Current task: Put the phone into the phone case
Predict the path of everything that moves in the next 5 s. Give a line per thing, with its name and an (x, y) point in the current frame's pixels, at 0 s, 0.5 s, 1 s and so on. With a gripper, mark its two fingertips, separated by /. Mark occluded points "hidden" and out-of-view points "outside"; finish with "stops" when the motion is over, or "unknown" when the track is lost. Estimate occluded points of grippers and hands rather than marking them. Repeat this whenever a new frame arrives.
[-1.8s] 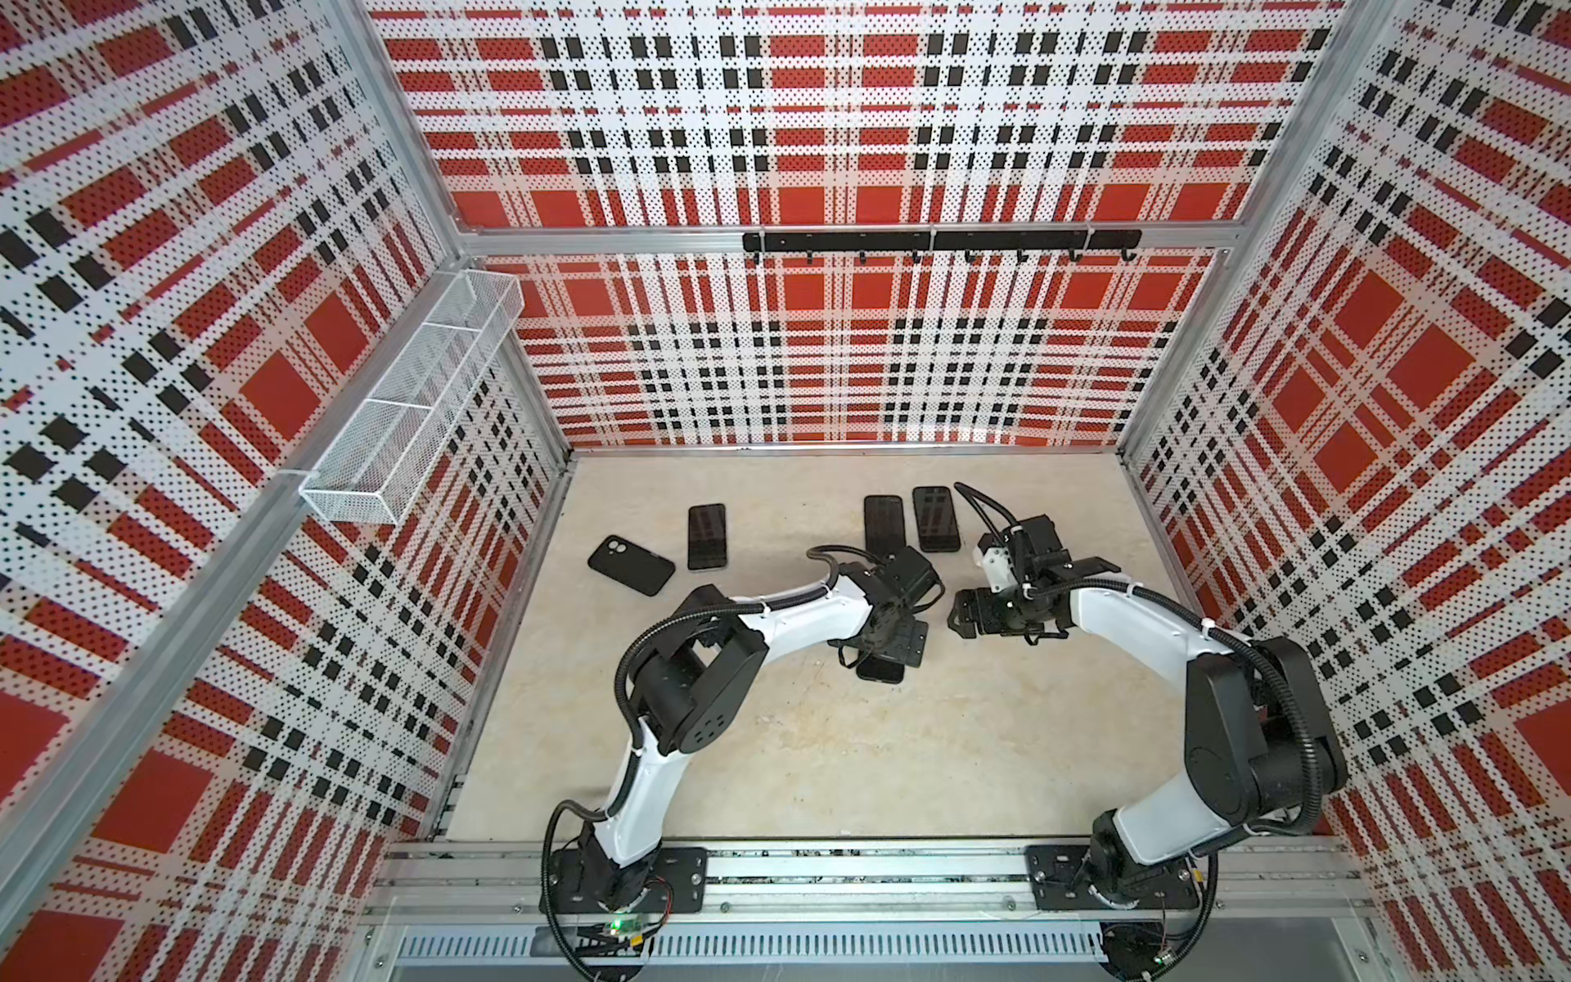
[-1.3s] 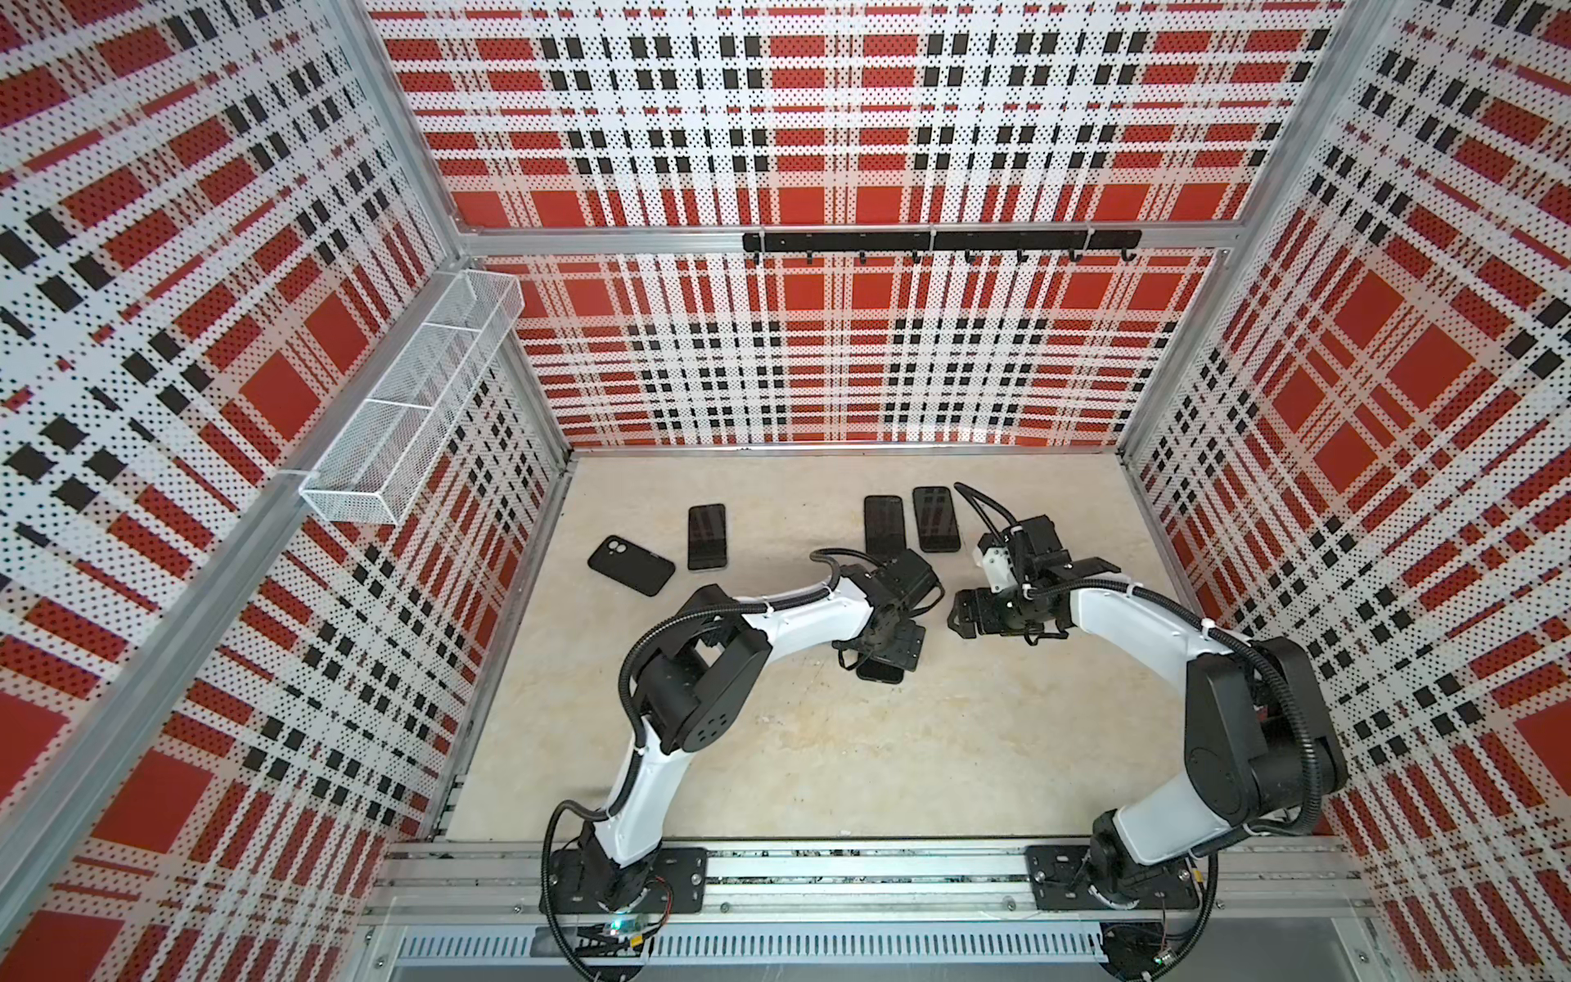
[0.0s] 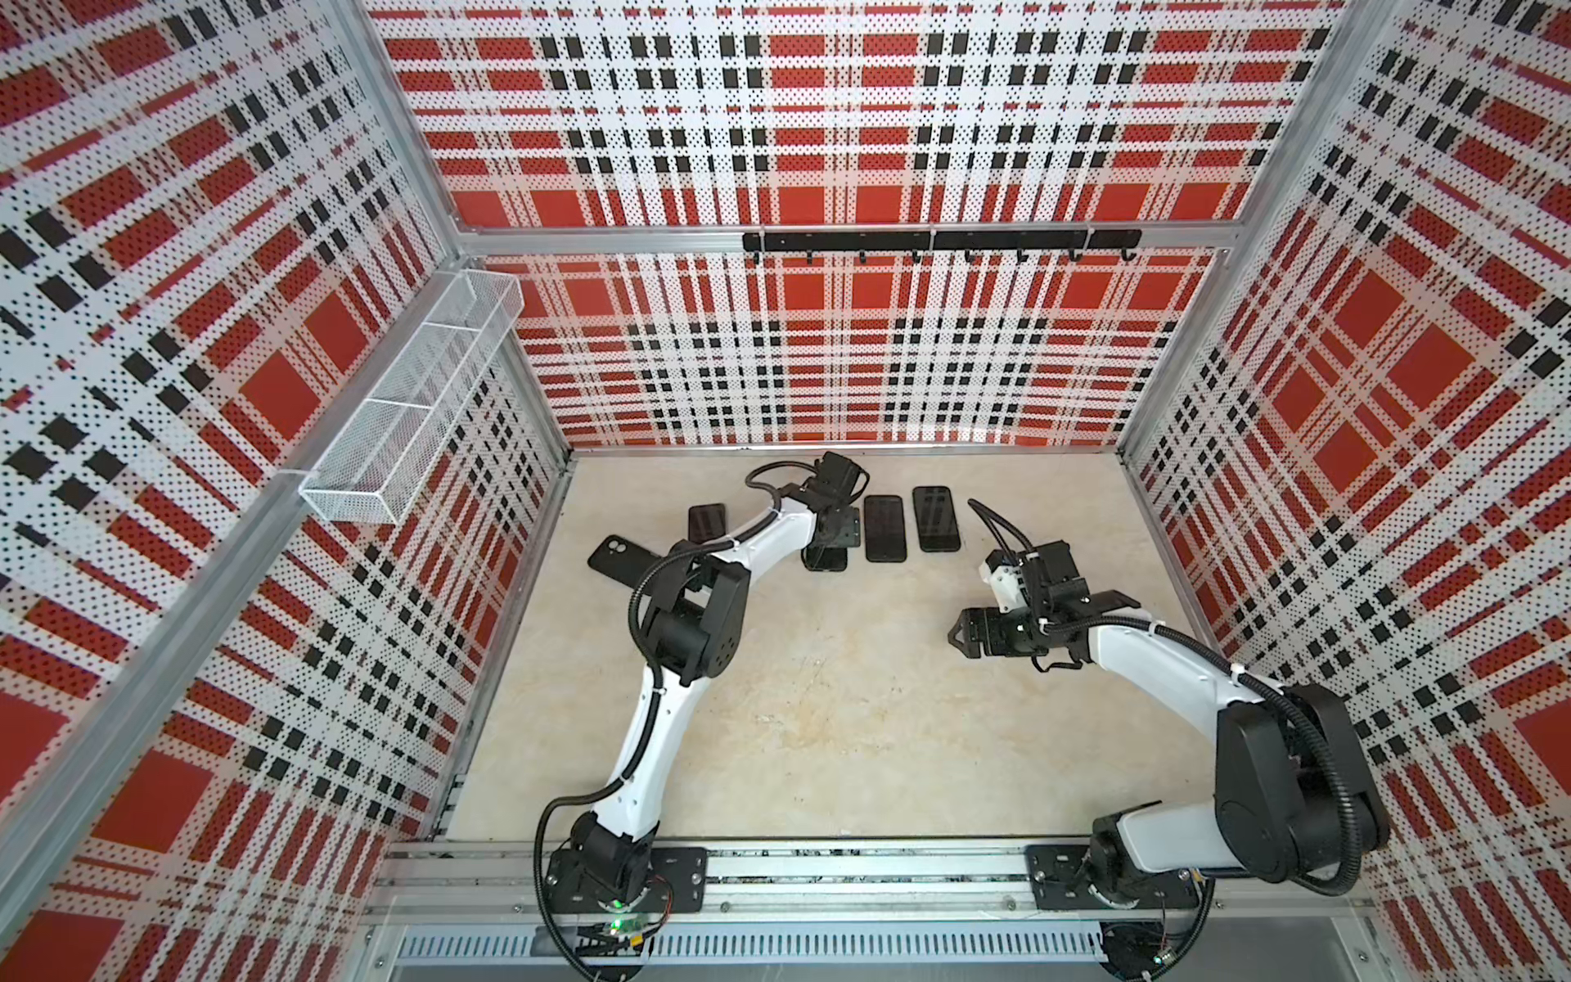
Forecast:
black phone case: (631, 565) (631, 565) (630, 566) (628, 570) (624, 572) (622, 574) (625, 584) (638, 589) (638, 592) stops
robot's left gripper: (810, 533)/(849, 532) (808, 533)/(853, 534) (704, 533)/(749, 528) (631, 566)/(664, 560) (643, 577)/(674, 573) (654, 575)/(666, 573) (661, 575)/(666, 574) (705, 569)/(709, 568) (662, 592)/(689, 588) (663, 590)/(683, 588) (674, 583)/(680, 582)
robot's right gripper: (951, 638)/(995, 638) (950, 635)/(994, 634) (950, 627)/(998, 627) (940, 609)/(985, 607) stops

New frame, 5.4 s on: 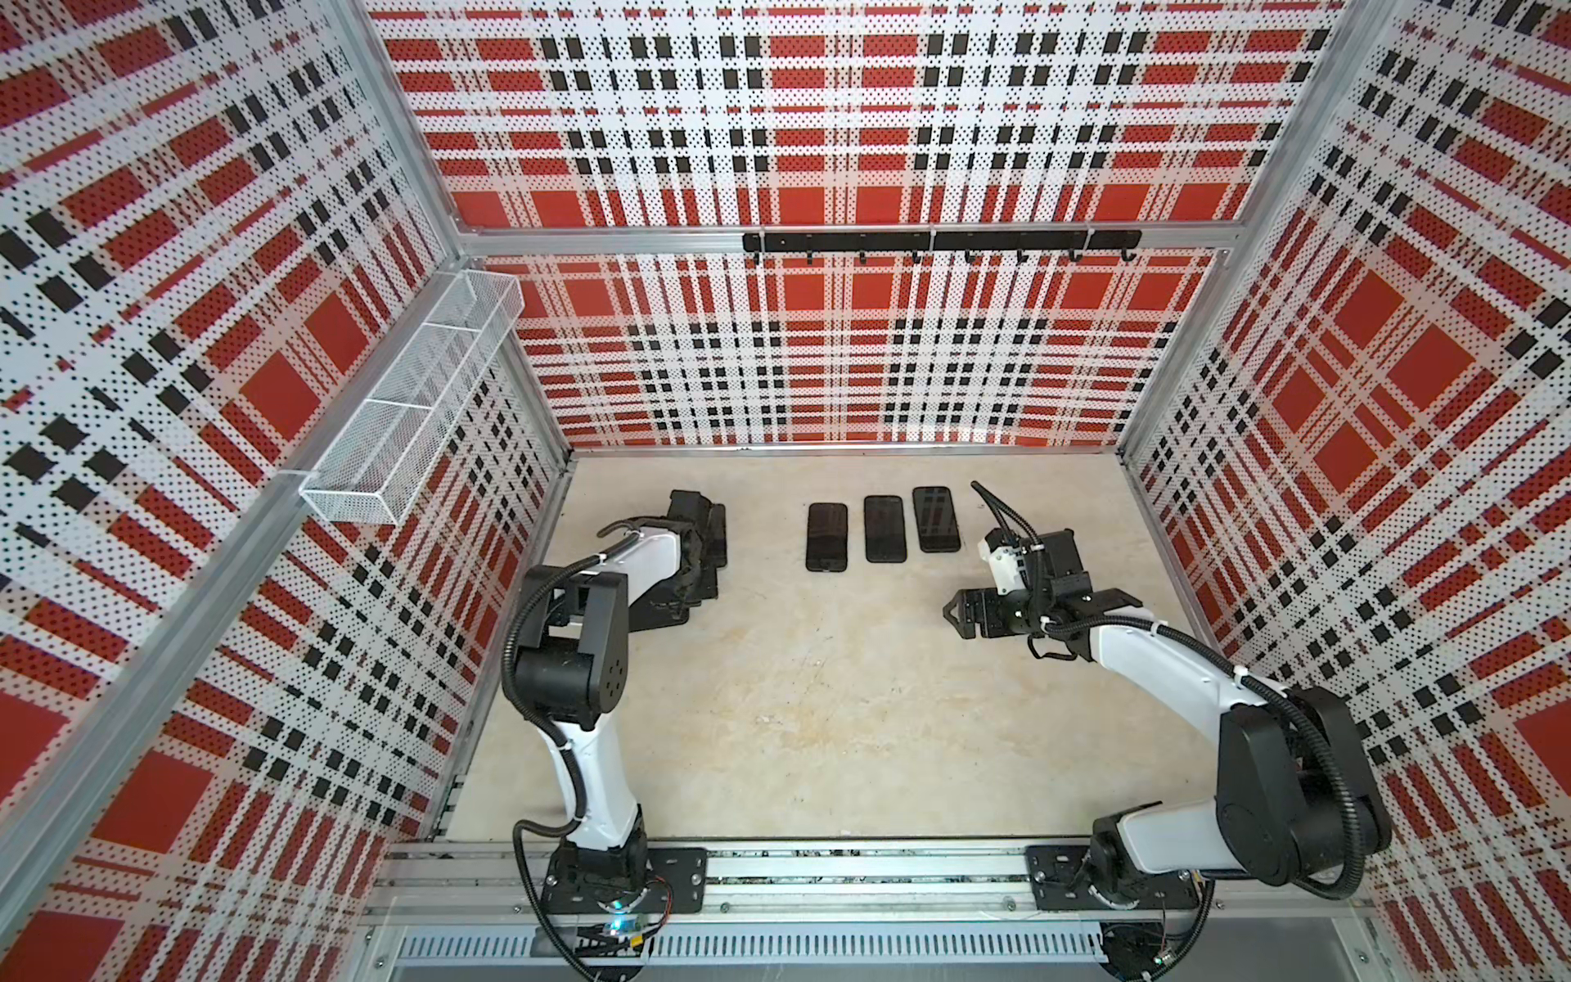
black phone case: (646, 611) (749, 646) (835, 668) stops
black smartphone: (707, 535) (707, 535) (707, 535) (707, 535) (707, 535) (707, 535) (707, 535) (707, 535) (709, 538) (722, 560) (746, 589)
robot's left gripper: (689, 600)/(690, 599) (794, 633)/(795, 633) (880, 668)/(883, 668) (839, 637)/(895, 638) (719, 537)/(774, 529) (679, 526)/(730, 522) (682, 532)/(732, 530) (685, 537)/(730, 533) (690, 537)/(729, 533) (705, 556)/(745, 554) (728, 585)/(765, 574)
robot's right gripper: (946, 612)/(992, 608) (951, 604)/(997, 601) (983, 596)/(1031, 597) (986, 589)/(1039, 595) (1004, 581)/(1059, 589) (999, 597)/(1054, 603) (995, 603)/(1050, 608) (994, 604)/(1049, 611) (994, 604)/(1049, 610) (992, 605)/(1046, 611) (895, 626)/(937, 614)

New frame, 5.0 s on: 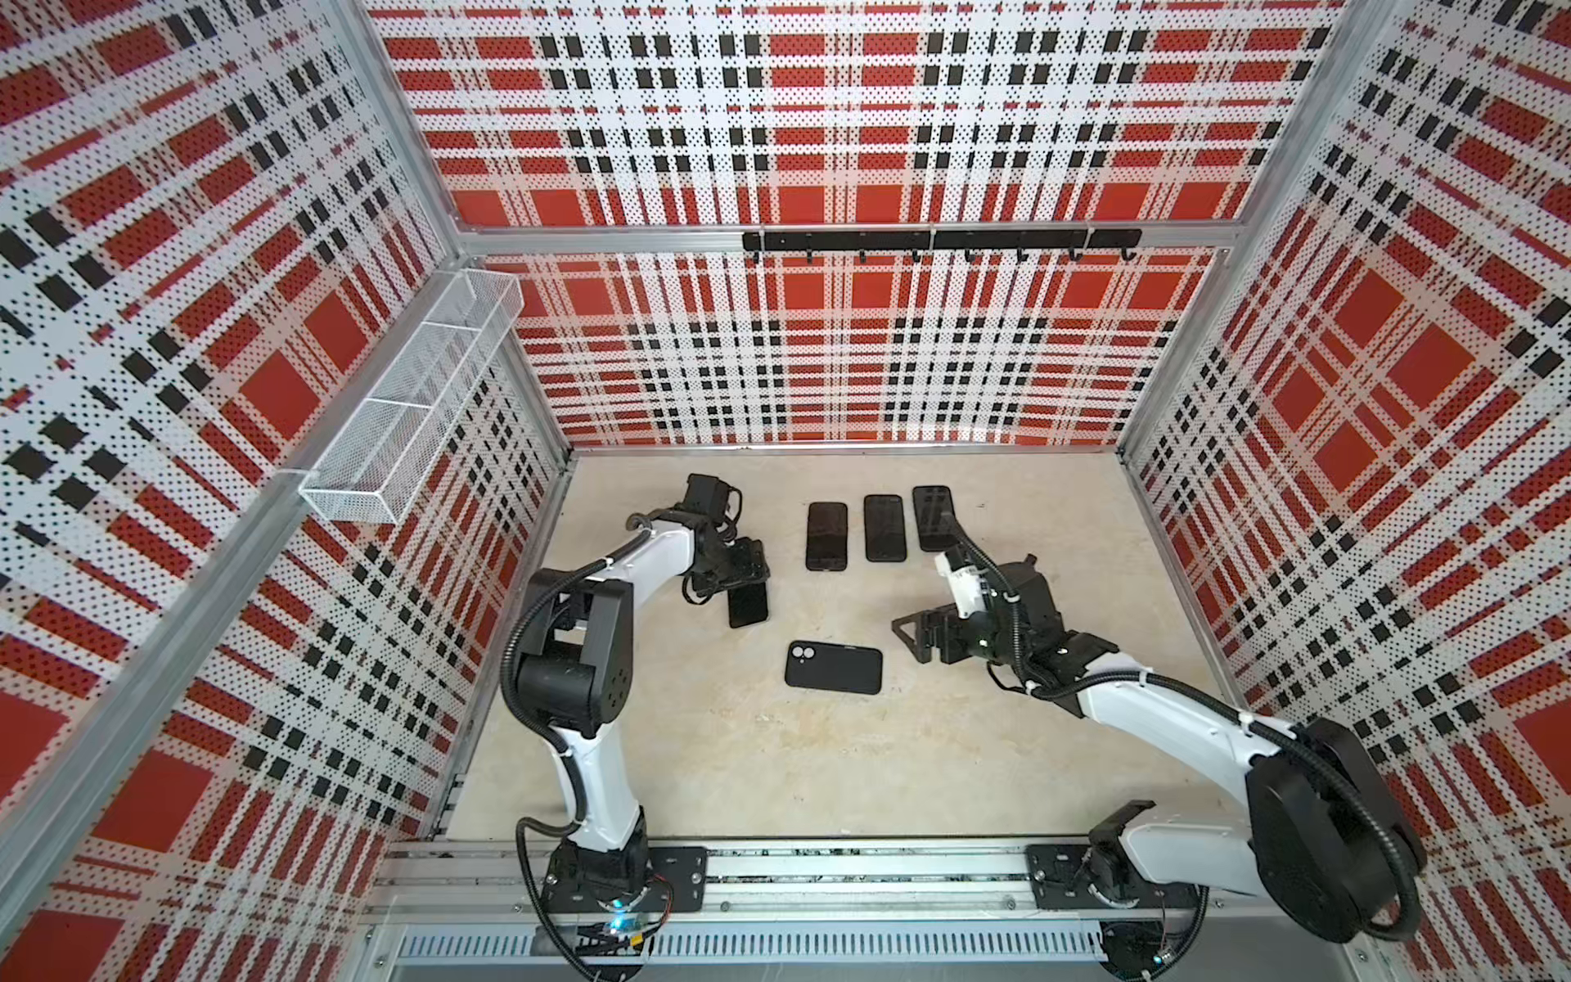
black smartphone: (746, 589) (788, 587) (783, 589) (785, 587) (785, 587) (811, 560) (889, 558) (934, 587) (919, 626) (903, 647) (892, 661)
robot's left gripper: (728, 585)/(765, 574) (769, 589)/(798, 565) (765, 599)/(779, 564) (771, 594)/(782, 559) (773, 596)/(784, 560) (775, 590)/(794, 547) (767, 578)/(805, 565) (785, 636)/(811, 635) (786, 659)/(798, 659) (799, 671)/(804, 671) (803, 673)/(811, 672)
robot's right gripper: (895, 626)/(937, 614) (819, 626)/(855, 612) (793, 612)/(819, 603) (789, 605)/(800, 601) (794, 604)/(799, 602) (809, 586)/(813, 584) (906, 562)/(911, 562) (960, 594)/(964, 594) (939, 627)/(943, 628) (921, 652)/(924, 654) (913, 666)/(916, 668)

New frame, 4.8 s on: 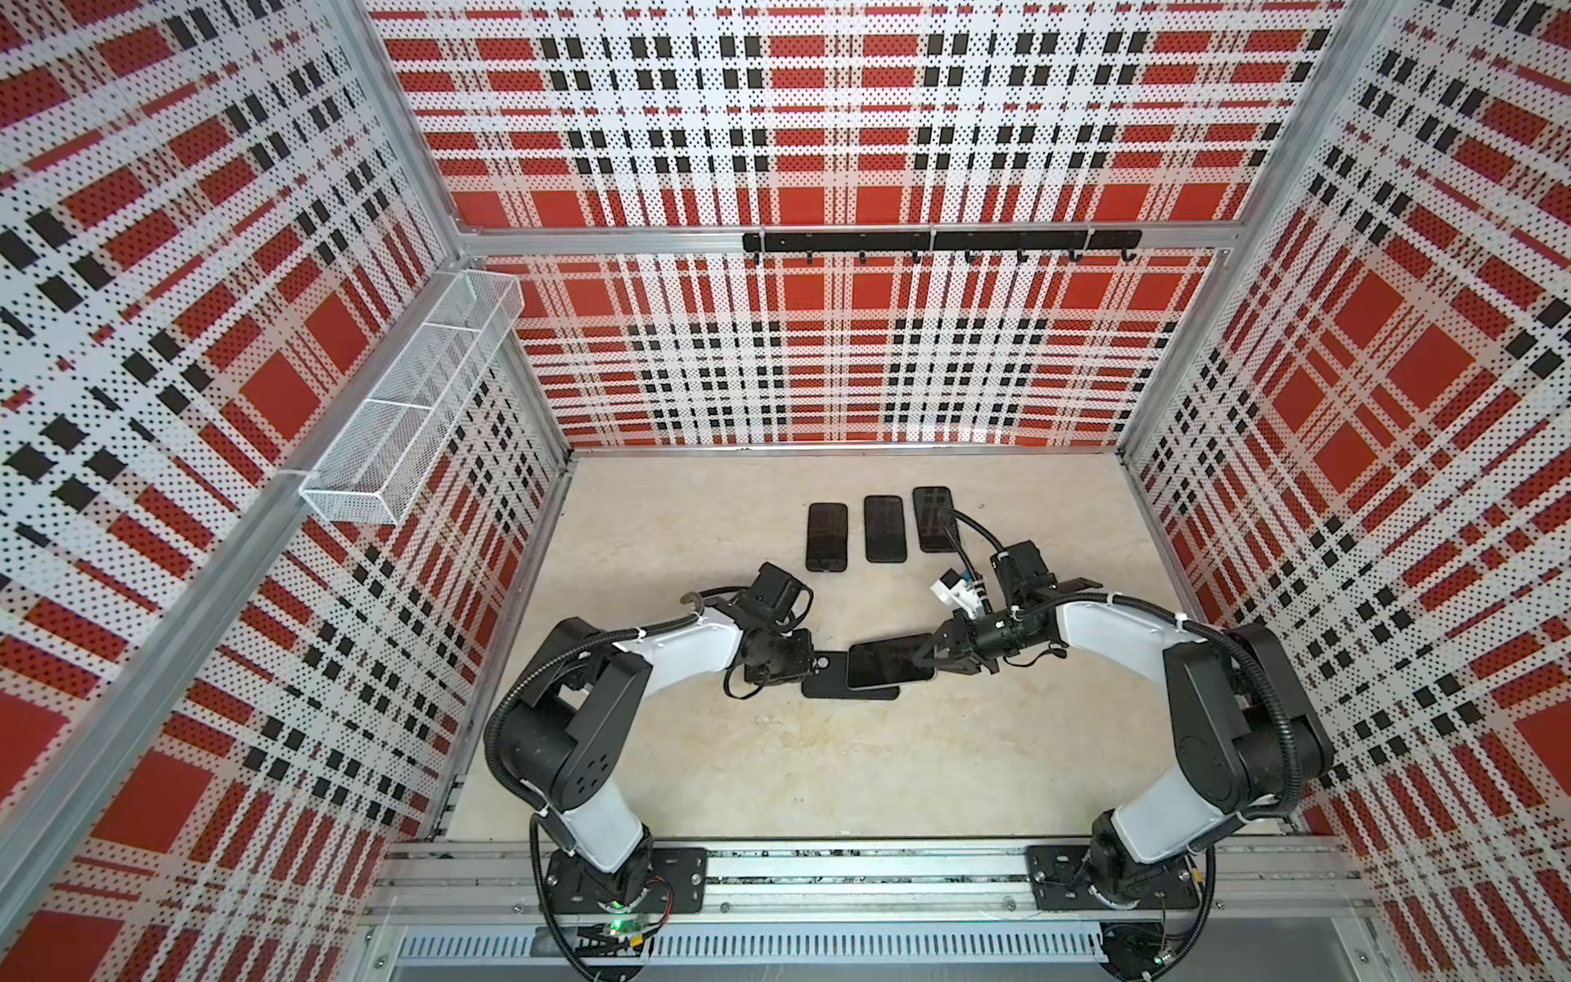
black smartphone: (896, 658) (886, 665) (872, 665) (854, 665) stops
robot's right gripper: (914, 662)/(917, 664) (910, 669)/(913, 671) (896, 670)/(899, 673) (877, 671)/(880, 673) (875, 671)/(878, 673) (878, 666)/(890, 669) (895, 656)/(913, 657) (903, 671)/(915, 671) (901, 678)/(909, 679) stops

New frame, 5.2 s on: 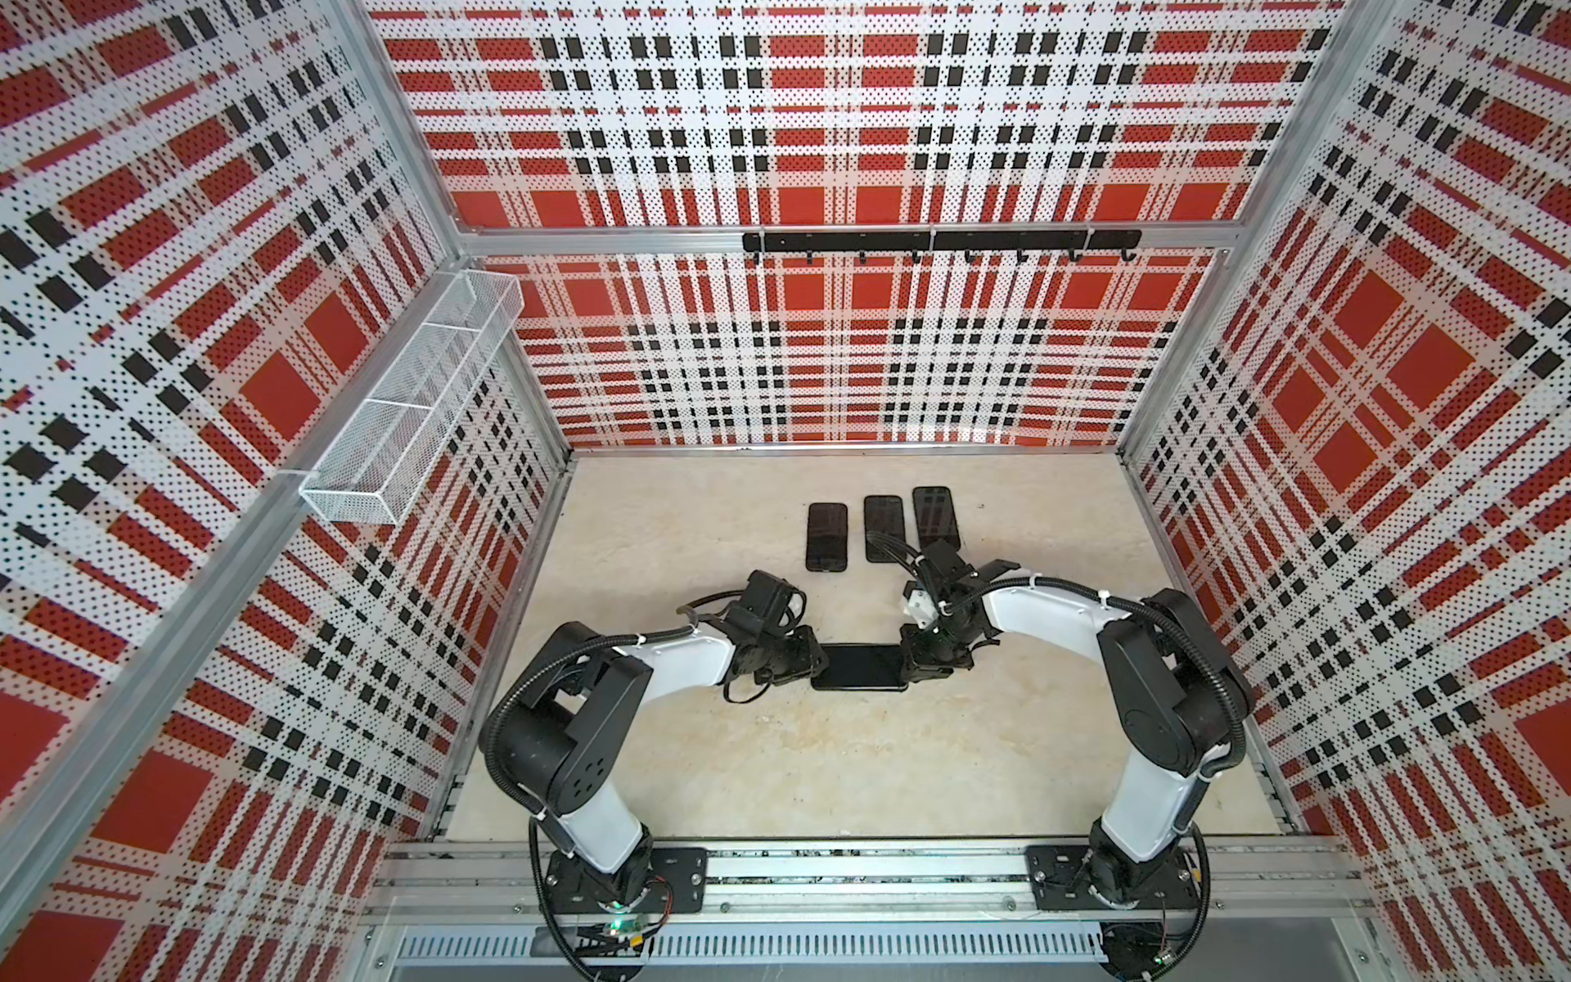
robot's right gripper: (904, 688)/(909, 688) (904, 689)/(908, 689) (903, 690)/(908, 690) (907, 668)/(918, 668) (914, 644)/(924, 643) (907, 655)/(912, 655) (909, 661)/(912, 661) (907, 663)/(910, 663) (908, 662)/(911, 662) (919, 652)/(930, 653) (917, 676)/(925, 677)

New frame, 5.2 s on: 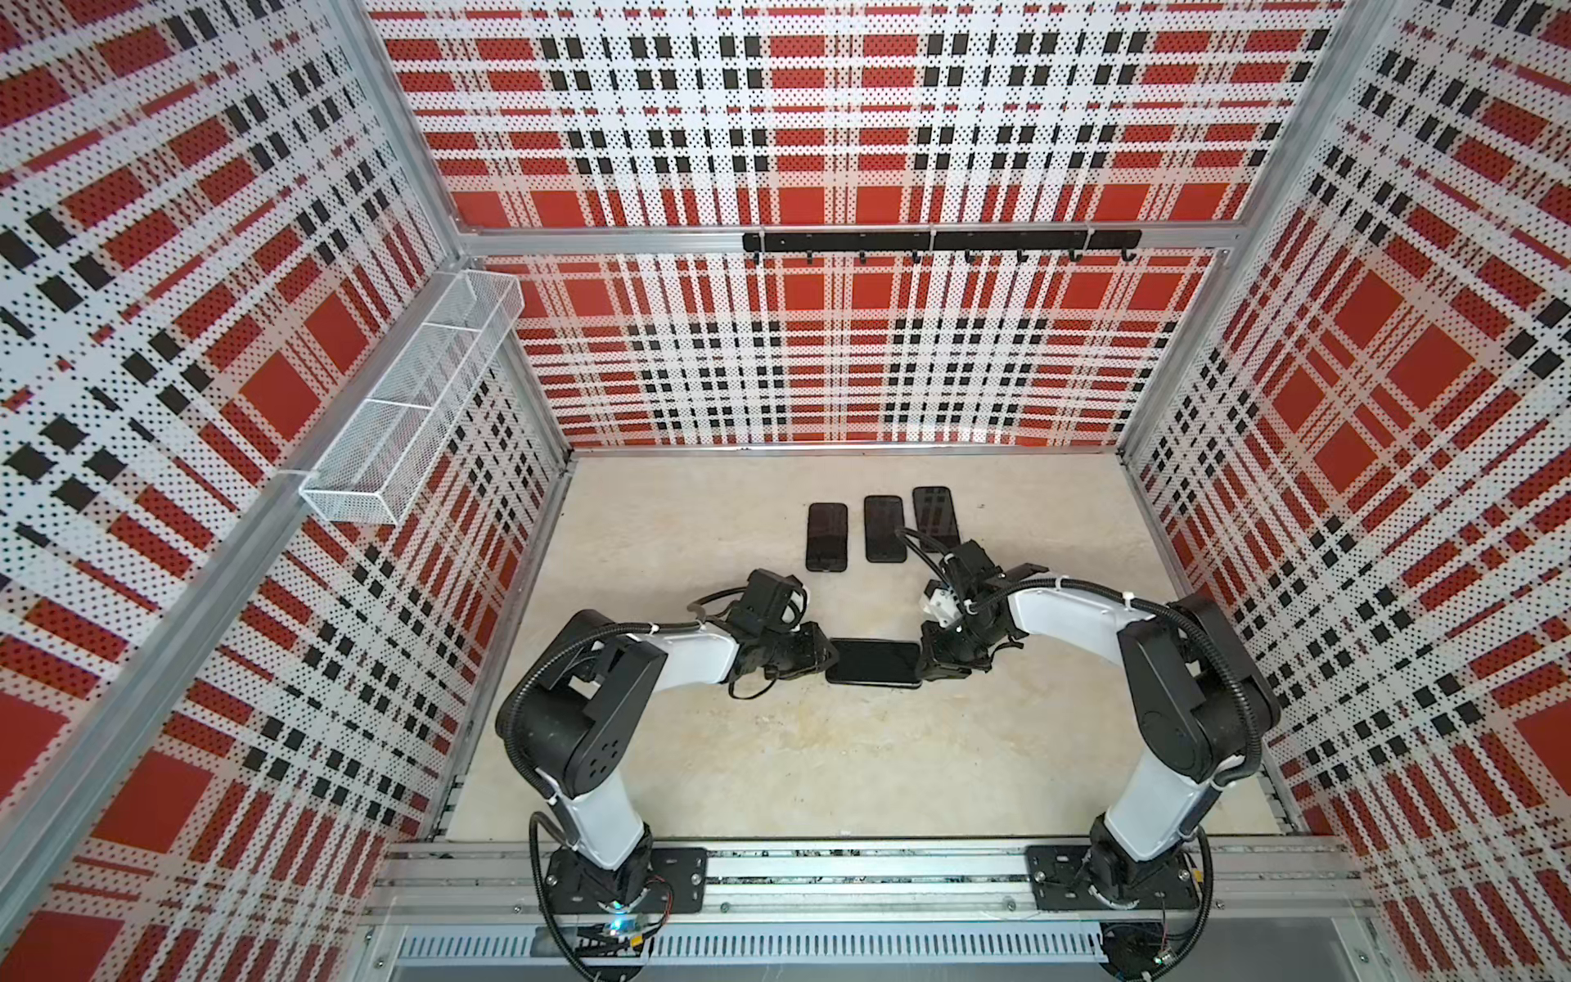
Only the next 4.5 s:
robot's left gripper: (826, 662)/(838, 659) (826, 661)/(839, 657) (826, 660)/(838, 656) (820, 659)/(833, 655) (822, 659)/(834, 655) (823, 659)/(835, 656) (826, 657)/(838, 653) (824, 654)/(836, 651) (801, 643)/(820, 638) (803, 695)/(821, 689)
robot's right gripper: (916, 676)/(922, 677) (915, 684)/(920, 685) (916, 687)/(919, 688) (919, 643)/(928, 642) (916, 643)/(923, 642) (914, 644)/(917, 644) (890, 654)/(893, 653) (896, 644)/(901, 643) (941, 637)/(948, 636) (922, 664)/(928, 662)

